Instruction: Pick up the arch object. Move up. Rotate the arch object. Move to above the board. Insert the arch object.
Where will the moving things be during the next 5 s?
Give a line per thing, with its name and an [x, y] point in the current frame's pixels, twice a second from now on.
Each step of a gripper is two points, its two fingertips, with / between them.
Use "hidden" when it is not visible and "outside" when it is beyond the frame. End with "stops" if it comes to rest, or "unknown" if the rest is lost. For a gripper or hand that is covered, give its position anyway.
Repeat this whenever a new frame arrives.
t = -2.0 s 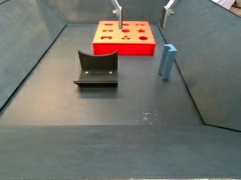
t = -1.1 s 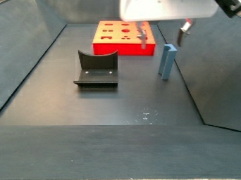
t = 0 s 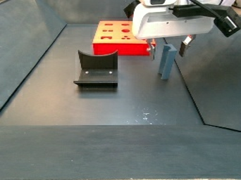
blue arch block: [168, 61] [166, 62] [167, 62] [169, 54] [163, 37] [159, 29] [158, 26] [156, 24] [154, 34] [152, 47] [150, 55]
gripper: [153, 59]/[179, 55] [161, 58]/[172, 57] [161, 58]/[173, 57] [163, 52]/[175, 51] [160, 34]/[173, 33] [150, 10]/[165, 9] outside [150, 5]/[166, 5] [147, 29]/[161, 29] [145, 46]/[158, 46] [143, 56]/[155, 56]

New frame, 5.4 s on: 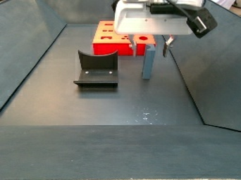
blue arch block: [149, 61] [149, 61] [149, 61] [149, 61] [149, 61] [149, 61] [149, 61] [149, 61] [148, 60] [150, 47] [152, 30]
gripper: [136, 56]/[163, 56] [137, 39]/[166, 39] [138, 35]/[168, 38] [140, 33]/[167, 40] [143, 32]/[164, 42] [147, 31]/[160, 43] [150, 31]/[157, 44] [149, 44]/[154, 57] [149, 56]/[151, 62] [150, 43]/[153, 49] [152, 23]/[155, 29]

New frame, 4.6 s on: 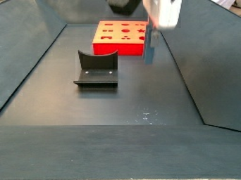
blue arch block: [150, 44] [152, 26] [154, 8] hidden hidden hidden hidden hidden hidden [118, 7] [109, 17]
gripper: [150, 39]/[153, 45] [152, 19]/[156, 25] outside outside outside outside outside outside outside [112, 2]/[122, 2] [104, 18]/[114, 18]

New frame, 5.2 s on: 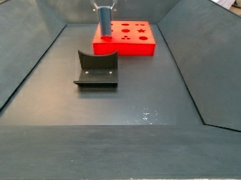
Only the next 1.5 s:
blue arch block: [105, 22] [102, 24] [102, 30] [101, 35]
red board with shaped holes: [124, 38] [124, 38] [122, 38] [119, 39]
gripper: [100, 19]/[110, 19] [97, 22]/[107, 22] [100, 23]/[110, 23] [96, 35]/[105, 35]

